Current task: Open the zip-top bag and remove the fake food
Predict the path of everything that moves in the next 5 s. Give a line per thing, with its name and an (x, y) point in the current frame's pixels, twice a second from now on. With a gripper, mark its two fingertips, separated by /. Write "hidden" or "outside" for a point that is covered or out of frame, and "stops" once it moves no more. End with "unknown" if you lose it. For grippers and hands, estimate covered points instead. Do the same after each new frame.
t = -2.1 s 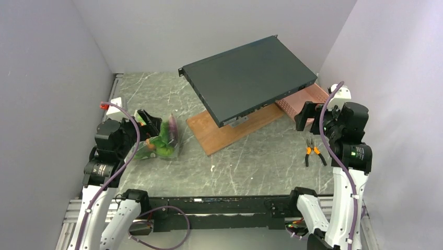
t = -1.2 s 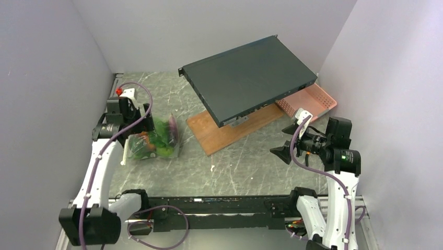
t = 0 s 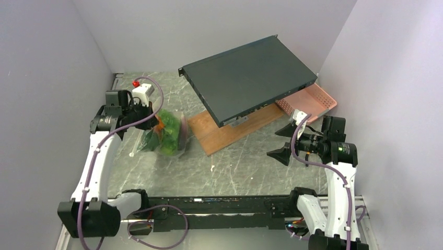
clear zip-top bag of fake food: (163, 135) (187, 152) (210, 172) (231, 173) (240, 171) (240, 172) (241, 171) (244, 166) (245, 162) stops
dark green fake avocado: (150, 140) (171, 156) (192, 172) (212, 169) (221, 162) (221, 162) (223, 163) (229, 164) stops
robot's left gripper: (158, 122)/(158, 122) (183, 137)/(183, 137) (211, 161)/(211, 161) (227, 160)/(227, 160) (236, 159)/(236, 159) (237, 159)/(237, 159) (238, 157)/(238, 158) (208, 137)/(220, 157) (200, 156)/(210, 173) (208, 157)/(217, 172) (215, 162)/(215, 162)
robot's right gripper: (267, 153)/(275, 133) (261, 158)/(264, 135) (253, 161)/(253, 140) (251, 158)/(253, 139) (255, 155)/(256, 139) (255, 151)/(255, 144) (255, 146)/(255, 146) (259, 140)/(259, 140) stops

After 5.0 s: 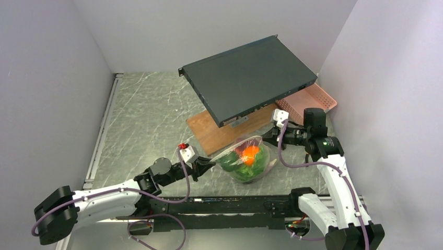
dark green fake avocado: (229, 161) (232, 160) (235, 161) (236, 161) (237, 162) (237, 162) (237, 162) (238, 162) (239, 161) stops
robot's left gripper: (215, 162)/(215, 162) (217, 152)/(217, 152) (228, 152)/(228, 152) (226, 143)/(229, 158) (207, 144)/(216, 165) (220, 140)/(228, 160) (230, 143)/(235, 158) (233, 150)/(233, 150) (238, 147)/(238, 147) stops
robot's right gripper: (260, 138)/(260, 137) (259, 151)/(260, 136) (242, 155)/(241, 142) (238, 153)/(238, 153) (242, 152)/(242, 152) (240, 152)/(240, 151) (240, 152)/(240, 152) (242, 152)/(242, 152) (237, 151)/(235, 137) (234, 145)/(233, 138) (234, 143)/(234, 141)

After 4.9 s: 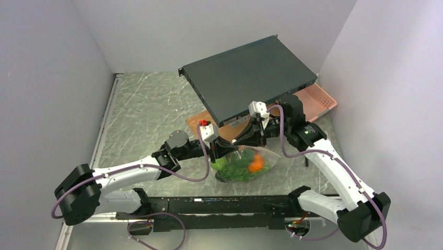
clear zip-top bag of fake food: (244, 164) (236, 163) (231, 162) (231, 161) (231, 162) (229, 162) (228, 161) (227, 160) (227, 161) (230, 162) (232, 162)
dark green fake avocado: (240, 159) (235, 158) (232, 156) (229, 155) (225, 155) (222, 156) (220, 157) (219, 157) (220, 158) (226, 158) (230, 159)
robot's left gripper: (238, 147)/(238, 147) (232, 145)/(232, 145) (227, 145)/(227, 145) (222, 144)/(222, 144) (219, 144)/(219, 144) (214, 146)/(214, 146) (212, 147)/(212, 147) (211, 147)/(211, 147) (214, 148)/(214, 148) (222, 148)/(222, 148) (226, 149)/(226, 149)
robot's right gripper: (234, 143)/(234, 141) (235, 142)/(235, 141) (238, 142)/(238, 140) (243, 143)/(243, 142) (250, 147)/(250, 145) (255, 148)/(255, 146) (260, 148)/(260, 146) (265, 147)/(265, 146) (263, 157)/(264, 145) (249, 152)/(248, 145) (245, 155)/(245, 155)

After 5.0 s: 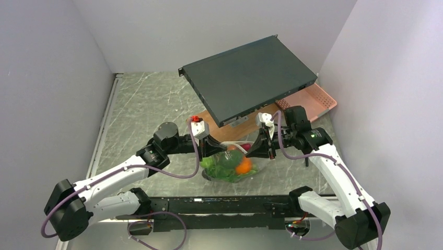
clear zip-top bag of fake food: (232, 162) (240, 165) (248, 169) (248, 164) (245, 159) (244, 161) (241, 165) (236, 169) (231, 166) (236, 168) (241, 167)
dark green fake avocado: (230, 159) (237, 157) (245, 154) (246, 149) (245, 144) (244, 146) (241, 149) (238, 152) (237, 151) (242, 155) (245, 154)
robot's left gripper: (227, 148)/(227, 148) (220, 132)/(226, 149) (214, 131)/(221, 147) (228, 134)/(238, 141) (230, 140)/(243, 148) (232, 141)/(243, 147) (240, 147)/(240, 147) (234, 153)/(234, 153) (227, 153)/(227, 153) (230, 154)/(230, 154) (237, 156)/(237, 156)
robot's right gripper: (245, 155)/(245, 155) (244, 152)/(244, 152) (244, 145)/(244, 145) (242, 133)/(242, 133) (240, 132)/(240, 132) (236, 137)/(236, 137) (236, 139)/(236, 139) (245, 150)/(246, 141) (252, 150)/(256, 137) (251, 151)/(256, 141) (247, 144)/(253, 134)

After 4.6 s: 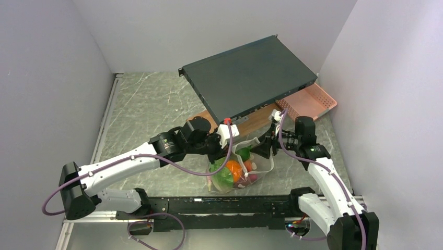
dark green fake avocado: (243, 154) (246, 154) hidden hidden hidden hidden hidden (246, 153) hidden hidden (250, 146)
robot's left gripper: (232, 154)/(232, 154) (239, 156)/(239, 156) (240, 150)/(244, 159) (239, 146)/(250, 161) (238, 146)/(253, 156) (235, 144)/(253, 156) (228, 139)/(246, 146) (231, 139)/(246, 144) (232, 144)/(239, 147) (236, 142)/(236, 142) (240, 131)/(240, 131)
robot's right gripper: (250, 149)/(255, 141) (246, 142)/(252, 133) (243, 145)/(249, 137) (242, 147)/(248, 137) (242, 149)/(248, 138) (243, 151)/(248, 140) (243, 159)/(246, 146) (243, 161)/(245, 147) (243, 161)/(246, 147) (245, 163)/(248, 146) (255, 157)/(258, 137)

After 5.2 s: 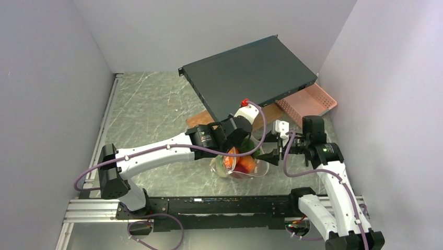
dark green fake avocado: (250, 146) (248, 144) (246, 142) hidden hidden hidden (247, 147) (253, 145) (260, 137) (268, 130) (273, 125)
robot's right gripper: (256, 156)/(257, 141) (258, 146)/(260, 126) (252, 159)/(250, 144) (248, 150)/(244, 131) (244, 147)/(240, 131) (244, 145)/(242, 135) (247, 152)/(246, 140) (254, 153)/(255, 140) (260, 155)/(262, 142) (264, 147)/(269, 136) (271, 129)/(277, 121)

